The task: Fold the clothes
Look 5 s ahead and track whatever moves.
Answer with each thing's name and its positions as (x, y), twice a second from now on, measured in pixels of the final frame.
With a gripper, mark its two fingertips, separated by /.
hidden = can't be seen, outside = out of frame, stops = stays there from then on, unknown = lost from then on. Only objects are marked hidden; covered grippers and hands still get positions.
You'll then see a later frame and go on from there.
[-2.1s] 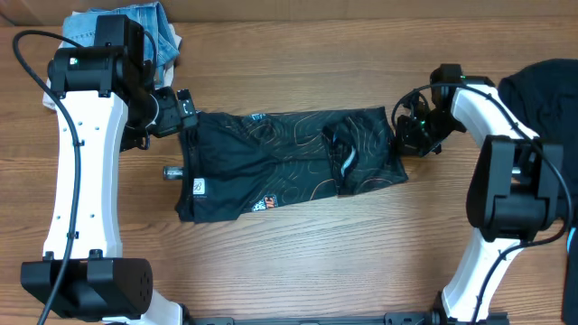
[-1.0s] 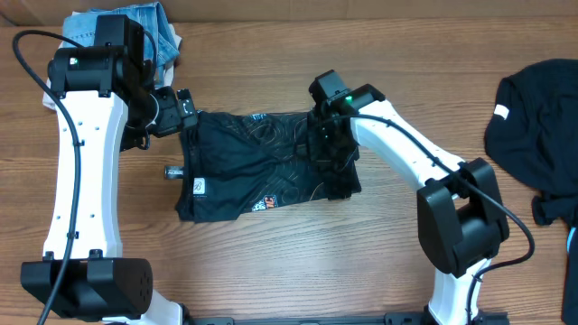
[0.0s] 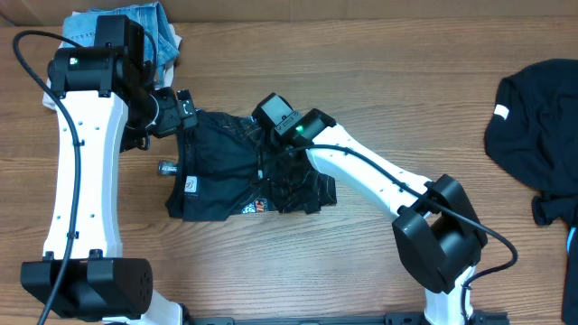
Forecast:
black patterned shirt: (251, 166) (251, 166) (251, 166) (251, 166) (251, 166) (251, 166) (251, 166) (252, 166) (253, 167) (251, 169) (231, 166)
robot's left gripper: (142, 143)/(190, 125) (141, 144)/(190, 126) (141, 148)/(190, 130) (148, 159)/(194, 141) (154, 170)/(191, 149) (152, 169)/(183, 149) (172, 167)/(198, 151) (188, 163)/(211, 150) (204, 165)/(217, 160) (207, 169)/(207, 169) (179, 157)/(179, 157)
robot's right gripper: (265, 173)/(291, 171) (309, 176)/(311, 176) (306, 216)/(307, 216) (300, 157)/(341, 160) (306, 161)/(348, 161) (307, 162)/(348, 162) (308, 164)/(349, 163) (307, 161)/(347, 160) (305, 160)/(346, 157) (306, 161)/(347, 158) (312, 161)/(350, 157)

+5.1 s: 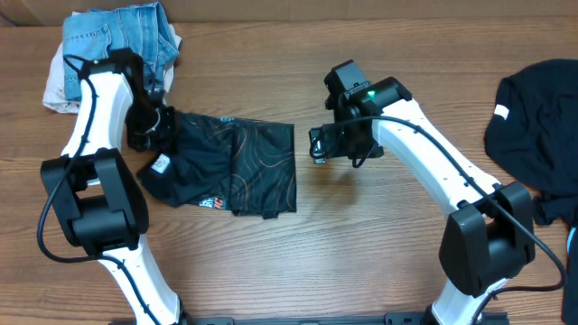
black patterned shirt: (226, 165) (228, 165) (245, 170) (261, 172) (278, 174) (290, 179) (290, 176) (286, 172) stops
robot's left gripper: (173, 150)/(174, 150) (193, 139)/(193, 139) (236, 151)/(237, 151) (252, 154)/(253, 154) (278, 156)/(280, 156) (299, 150)/(300, 150) (286, 140)/(296, 139) (144, 124)/(184, 97) (131, 142)/(169, 114) (133, 146)/(171, 119) (133, 146)/(171, 119)
robot's right gripper: (316, 158)/(355, 153) (374, 129)/(415, 137) (384, 126)/(424, 136) (376, 134)/(411, 143) (372, 136)/(386, 140) (365, 146)/(365, 146) (363, 145)/(366, 146) (342, 136)/(356, 140) (289, 154)/(300, 156) (277, 160)/(297, 167) (276, 164)/(294, 170)

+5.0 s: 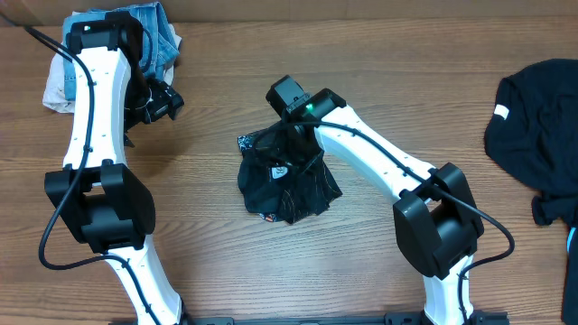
black patterned shirt: (286, 172) (293, 171) (302, 168) (312, 165) (314, 165) (314, 165) (315, 166) (315, 166) (315, 166) (317, 166) (322, 167)
robot's right gripper: (277, 165)/(294, 171) (320, 168)/(320, 168) (357, 159)/(371, 159) (328, 162)/(350, 161) (325, 175)/(339, 173) (371, 177)/(374, 177) (356, 168)/(370, 167) (320, 164)/(339, 164) (332, 162)/(344, 160) (361, 175)/(361, 175) (372, 184)/(386, 183)

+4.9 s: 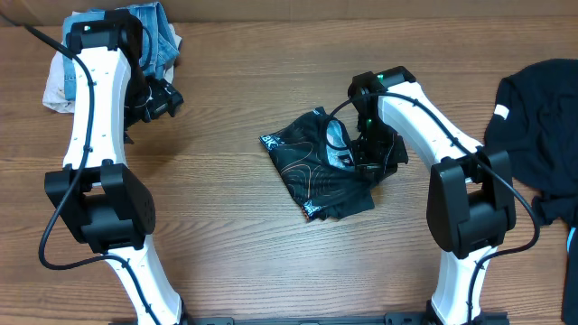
black patterned shirt: (322, 167) (321, 168) (321, 168) (321, 168) (321, 168) (322, 166) (327, 158) (327, 158) (327, 158) (332, 158) (336, 158)
robot's right gripper: (371, 182)/(380, 181) (375, 155)/(395, 154) (322, 115)/(346, 114) (321, 122)/(338, 125) (318, 125)/(332, 129) (324, 121)/(325, 121) (357, 100)/(372, 103) (375, 113)/(389, 115) (338, 153)/(354, 151) (339, 163)/(352, 162) (363, 168)/(382, 165)

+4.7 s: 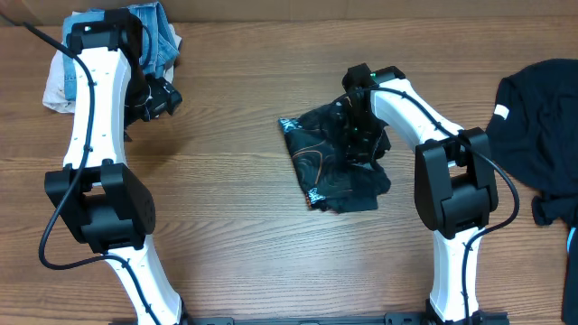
black patterned shirt: (336, 158) (336, 159) (337, 160) (338, 161) (340, 162) (340, 162) (341, 162) (342, 162) (343, 161) (338, 155) (302, 134)
robot's left gripper: (130, 140)/(168, 114) (130, 139)/(168, 113) (130, 140)/(168, 113) (130, 139)/(168, 113) (131, 139)/(168, 112) (170, 144)/(210, 124) (268, 163)/(306, 155) (290, 173)/(325, 159) (298, 158)/(332, 143) (309, 152)/(315, 149) (302, 140)/(304, 139)
robot's right gripper: (348, 165)/(363, 163) (370, 154)/(383, 153) (350, 169)/(356, 169) (349, 208)/(355, 207) (368, 197)/(378, 196) (356, 134)/(398, 139) (412, 114)/(452, 130) stops

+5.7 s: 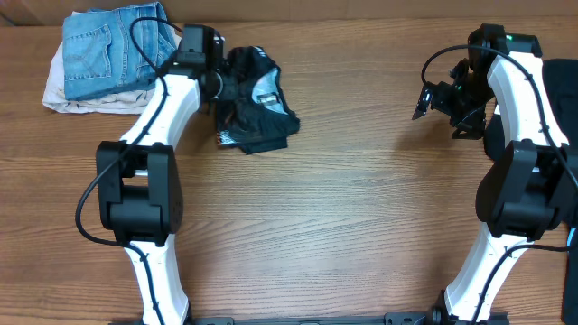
black patterned shirt: (253, 103) (208, 80) (164, 61) (141, 59) (131, 64) (122, 68) (118, 68) stops
robot's left gripper: (221, 87)/(223, 87) (187, 59)/(189, 59) (127, 25)/(129, 25) (78, 41)/(81, 40) (78, 77)/(99, 69) (69, 76)/(105, 57) (41, 49)/(79, 25) (39, 88)/(68, 56) (72, 123)/(100, 87) (72, 130)/(98, 94) (80, 143)/(105, 107)
robot's right gripper: (414, 119)/(452, 136) (414, 123)/(452, 140) (414, 125)/(452, 143) (414, 129)/(452, 147) (414, 132)/(453, 149) (414, 131)/(453, 149) (414, 130)/(453, 148) (413, 129)/(452, 147) (408, 125)/(445, 144) (330, 107)/(358, 117) (244, 95)/(269, 96)

